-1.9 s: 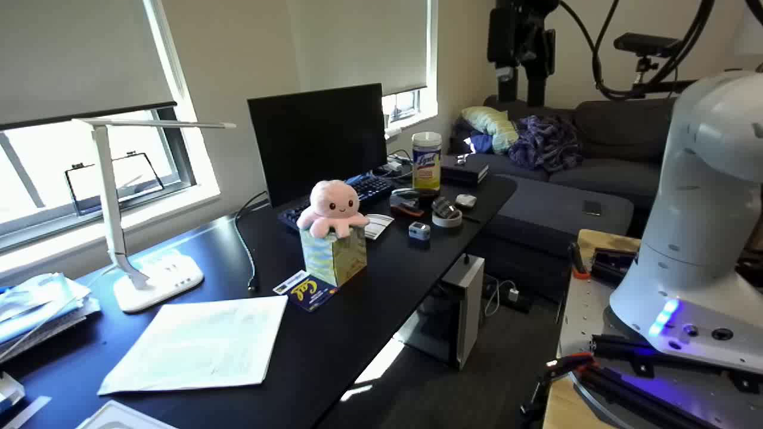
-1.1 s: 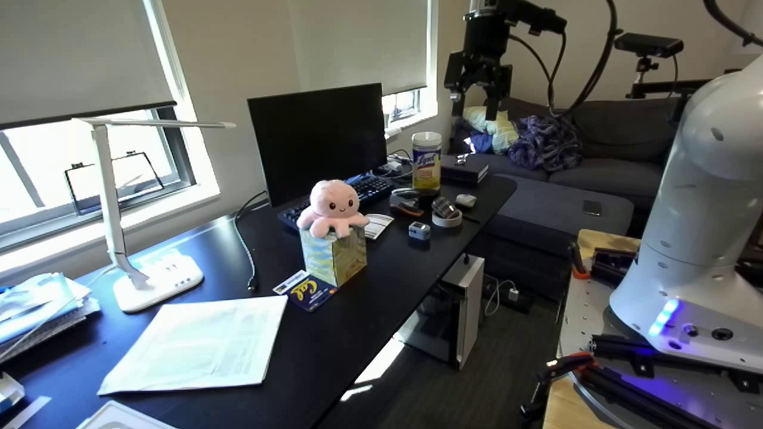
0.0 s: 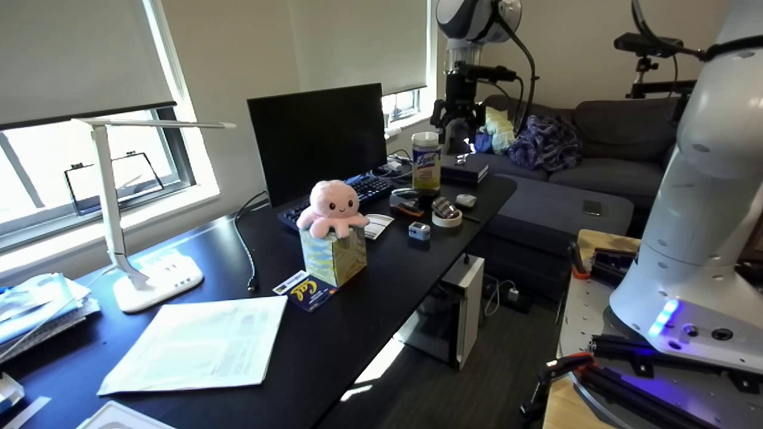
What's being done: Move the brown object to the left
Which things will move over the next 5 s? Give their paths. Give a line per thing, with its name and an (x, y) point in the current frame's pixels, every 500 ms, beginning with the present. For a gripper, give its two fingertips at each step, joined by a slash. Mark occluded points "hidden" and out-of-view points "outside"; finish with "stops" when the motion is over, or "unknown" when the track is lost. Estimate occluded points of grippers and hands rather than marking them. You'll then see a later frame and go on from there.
brown tape roll: (444, 209) (444, 209) (444, 209) (444, 209) (444, 209) (447, 206) (450, 202) (454, 199) (469, 180) (470, 191) (476, 194)
gripper: (471, 144)/(443, 145) (469, 176)/(447, 187) (464, 185)/(445, 197) (466, 186)/(450, 198) (458, 198)/(442, 207) (455, 204)/(437, 212) (450, 208)/(439, 212) (459, 200)/(451, 204) (471, 177)/(465, 182) (466, 189)/(465, 196) (472, 193)/(471, 201)

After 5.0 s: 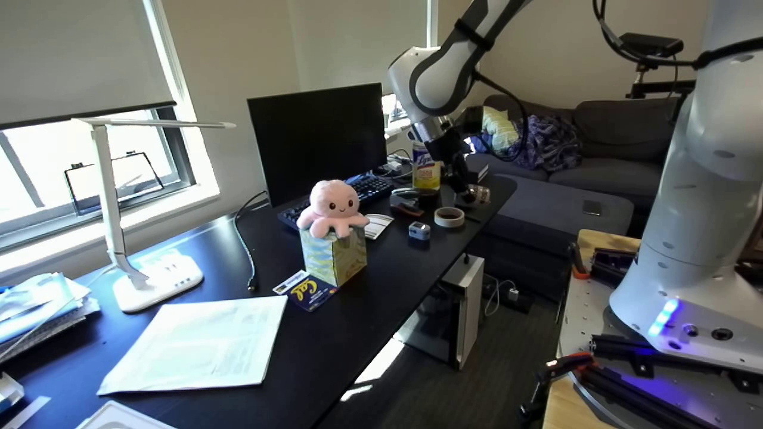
brown tape roll: (476, 194) (452, 248) (431, 280) (414, 281) (348, 276) (311, 285) (294, 299) (288, 304) stops
gripper: (472, 193)/(471, 201) (476, 256)/(473, 266) (420, 277)/(415, 289) (422, 276)/(416, 288) (350, 267)/(341, 278) (313, 275)/(303, 286) (297, 292)/(285, 303) (297, 297)/(283, 309) (296, 287)/(267, 309) (313, 280)/(291, 309) (381, 239)/(369, 266)

